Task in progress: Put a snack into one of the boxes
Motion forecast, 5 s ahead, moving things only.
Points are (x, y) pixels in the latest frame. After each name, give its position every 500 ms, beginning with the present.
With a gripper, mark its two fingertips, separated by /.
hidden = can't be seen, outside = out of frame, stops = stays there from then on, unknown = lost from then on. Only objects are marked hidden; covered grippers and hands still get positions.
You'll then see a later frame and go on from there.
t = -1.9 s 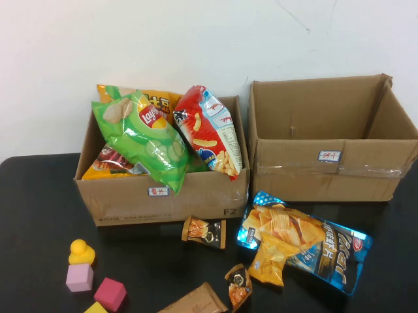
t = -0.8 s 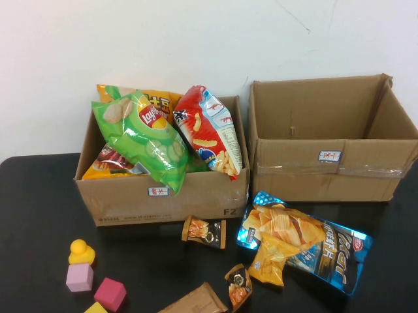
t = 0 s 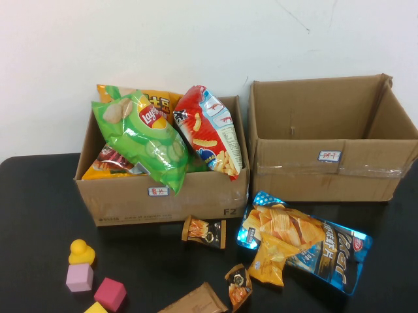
robot's left gripper: outside outside outside outside outside (145, 308)/(145, 308) (177, 309)/outside (190, 312)/outside (183, 309)/outside (182, 301)/outside (175, 311)/outside

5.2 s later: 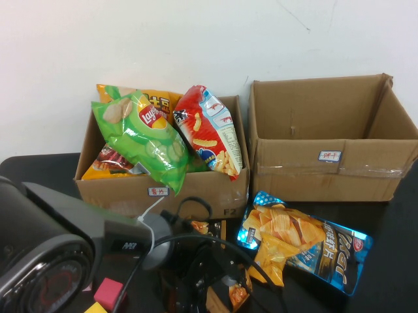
brown snack packet: (194, 308) (189, 301) (257, 155) (298, 68) (289, 89) (279, 121) (272, 142) hidden hidden hidden hidden
robot's left gripper: outside (184, 297)/outside (261, 127)/(281, 145) (300, 48)/(324, 65) (281, 68)/(303, 81) (273, 71)/(304, 91) (241, 36)/(242, 37) (229, 36)/(229, 36) (135, 127)/(135, 127) (30, 271)/(30, 271) outside
robot's right gripper: outside outside outside outside outside outside outside outside outside (376, 301)/(393, 281) (265, 280)/(286, 261)

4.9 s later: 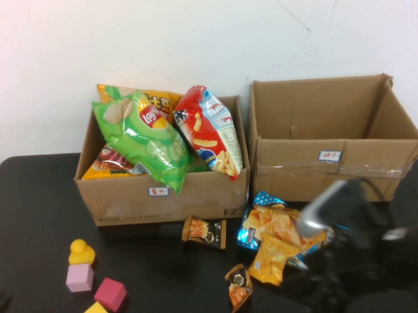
small orange and black snack packet: (239, 287) (239, 287) (239, 287) (238, 286) (234, 284) (228, 278) (226, 275) (227, 275) (222, 271) (216, 213) (212, 157)
robot's right gripper: (285, 285)/(305, 264) (233, 284)/(254, 270) (229, 293)/(250, 280) (233, 302)/(254, 290) (236, 299)/(247, 292) (233, 290)/(242, 285) (235, 268)/(244, 264) (232, 283)/(245, 279) (233, 269)/(234, 269) (216, 256)/(217, 256) (305, 76)/(306, 76)

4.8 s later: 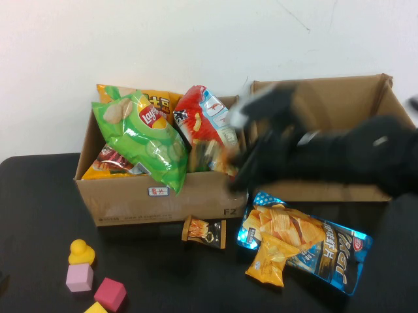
robot's left gripper: outside outside outside outside outside (11, 276)/(11, 276) (10, 274)/(10, 274) (17, 272)/(17, 272) (10, 287)/(10, 287) outside outside
robot's right gripper: (233, 156)/(233, 155) (318, 117)/(325, 117) (301, 91)/(320, 88) (366, 121)/(387, 108) outside outside outside outside stops

